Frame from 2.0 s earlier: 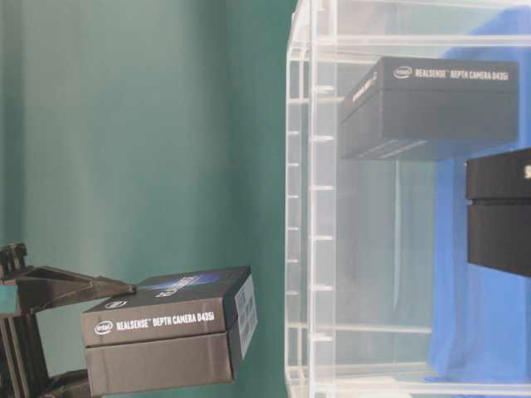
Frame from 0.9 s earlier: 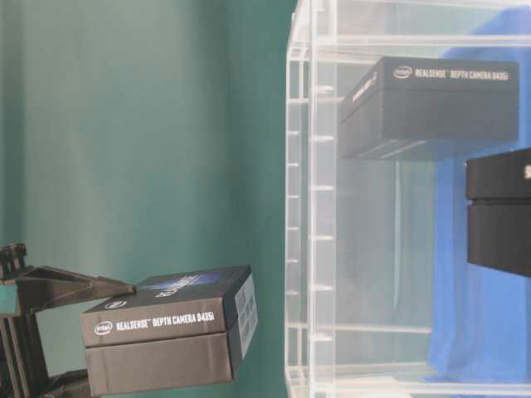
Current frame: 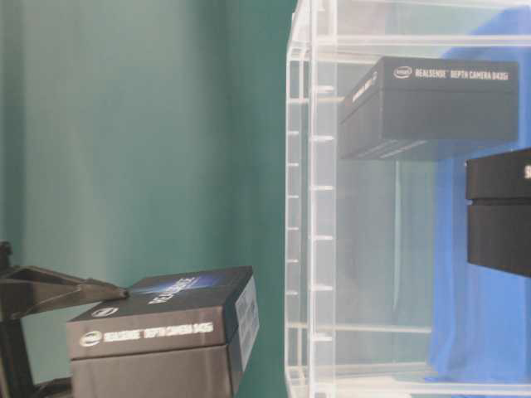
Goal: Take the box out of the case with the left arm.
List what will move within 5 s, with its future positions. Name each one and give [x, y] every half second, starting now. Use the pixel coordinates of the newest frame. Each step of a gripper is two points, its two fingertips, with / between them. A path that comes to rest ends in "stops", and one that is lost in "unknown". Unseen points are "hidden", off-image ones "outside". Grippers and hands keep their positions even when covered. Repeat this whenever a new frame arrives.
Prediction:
black RealSense camera box: [166, 338] [135, 360] [130, 371] [133, 380] [205, 388] [407, 393] [494, 386] stops
robot's left gripper: [132, 363]/[120, 297] outside/[60, 323] outside/[2, 378] outside/[1, 377] outside outside outside outside outside/[520, 396] outside/[386, 366] outside/[125, 358]

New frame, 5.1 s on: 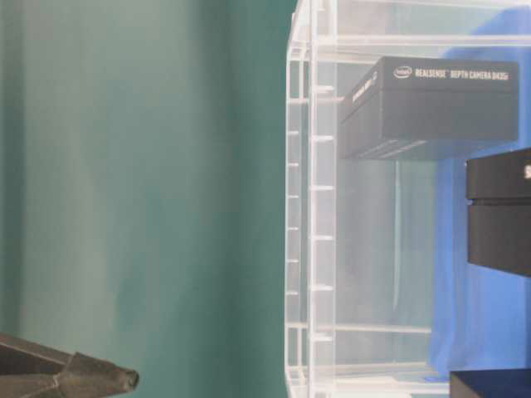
robot's left gripper: outside/[124, 356] outside outside outside outside outside outside outside [187, 388]/[164, 294] [212, 209]/[185, 117] [260, 148]/[239, 51]

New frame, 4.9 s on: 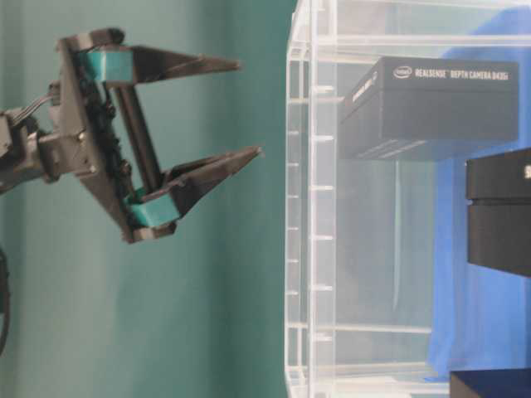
robot's left gripper: [253, 157]/[232, 61] [264, 157]/[246, 59] [263, 157]/[246, 60] [264, 155]/[244, 53] [270, 152]/[249, 50] [279, 158]/[260, 57] [301, 161]/[285, 61] [354, 168]/[341, 71] [386, 179]/[375, 82] [396, 170]/[385, 87] [393, 145]/[381, 82]

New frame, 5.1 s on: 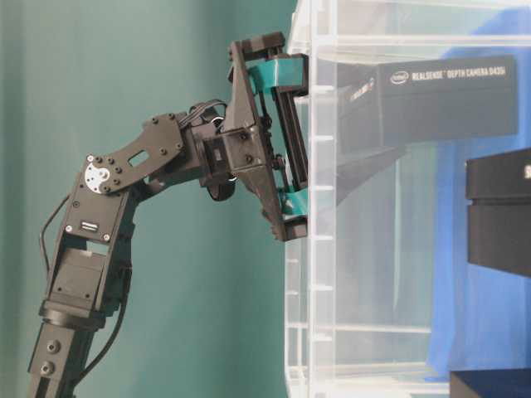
black RealSense camera box: [427, 104] [324, 98] [220, 92] [175, 93] [145, 97] [133, 99] [133, 99] [123, 90] [104, 75] [88, 52] [90, 60]
robot's left gripper: [393, 145]/[380, 83] [354, 139]/[341, 77] [216, 134]/[198, 72] [134, 142]/[111, 80] [131, 143]/[109, 81] [132, 143]/[110, 81] [131, 143]/[109, 81] [132, 143]/[110, 81] [109, 132]/[83, 56] [1, 120]/outside outside

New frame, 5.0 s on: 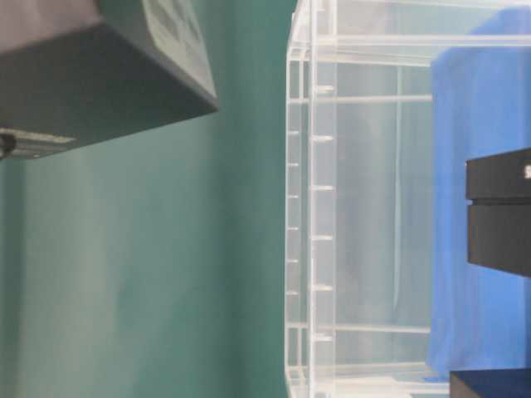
black RealSense camera box: [90, 60] [112, 67] [239, 64] [405, 66] [468, 72] [486, 68] [504, 65] stops
robot's left gripper: outside outside [185, 159]/[158, 31] [404, 127]/[375, 13] [474, 121]/[444, 8] [492, 151]/[454, 0] [502, 164]/outside [420, 153]/outside [242, 141]/outside [229, 253]/[186, 87] outside

